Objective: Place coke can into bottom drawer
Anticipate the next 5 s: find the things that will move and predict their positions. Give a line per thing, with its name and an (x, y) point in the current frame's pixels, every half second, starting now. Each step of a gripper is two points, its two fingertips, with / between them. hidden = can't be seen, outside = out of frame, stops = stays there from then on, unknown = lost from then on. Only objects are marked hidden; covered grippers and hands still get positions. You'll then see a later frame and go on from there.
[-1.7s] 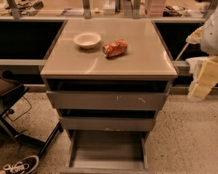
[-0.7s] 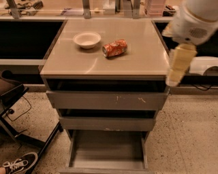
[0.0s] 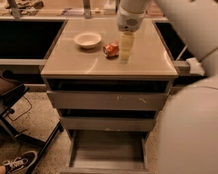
red coke can: (115, 48) (115, 48) (115, 48) (115, 48) (115, 48) (115, 48) (115, 48) (115, 49) (114, 50) (117, 48) (125, 41)
robot gripper with yellow fingers: (124, 63)/(122, 48) (112, 60)/(111, 46) (110, 59)/(108, 46) (113, 58)/(110, 45) (114, 58)/(110, 46) (113, 59)/(110, 46) (112, 61)/(108, 47) (110, 59)/(108, 48) (110, 58)/(108, 48) (112, 56)/(111, 46) (118, 49)/(117, 38)

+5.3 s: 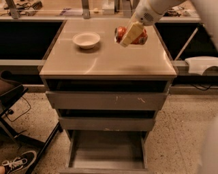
red coke can: (131, 36) (122, 19) (94, 7) (93, 14) (101, 38) (114, 72) (127, 105) (127, 106) (130, 117) (135, 130) (136, 137)
robot gripper with yellow fingers: (123, 45)/(122, 33) (109, 29)/(110, 15) (78, 19)/(80, 3) (78, 25)/(80, 8) (88, 48)/(93, 31) (103, 80)/(111, 63) (118, 112)/(129, 94) (118, 112)/(130, 95) (122, 121)/(133, 107) (128, 133)/(137, 123) (130, 138)/(139, 131)

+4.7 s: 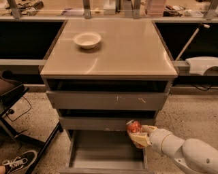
red coke can: (137, 134) (136, 138) (134, 141) (131, 140) (127, 143) (128, 145) (129, 150) (129, 155) (127, 156) (128, 156) (129, 156)
robot gripper with yellow fingers: (130, 136)/(139, 127) (130, 140)/(138, 133) (128, 142)/(136, 135) (125, 141)/(133, 134) (123, 143)/(130, 138) (123, 145)/(131, 140) (124, 150)/(132, 145) (124, 155)/(132, 151) (123, 156)/(131, 153) (123, 156)/(132, 152) (125, 156)/(134, 152)

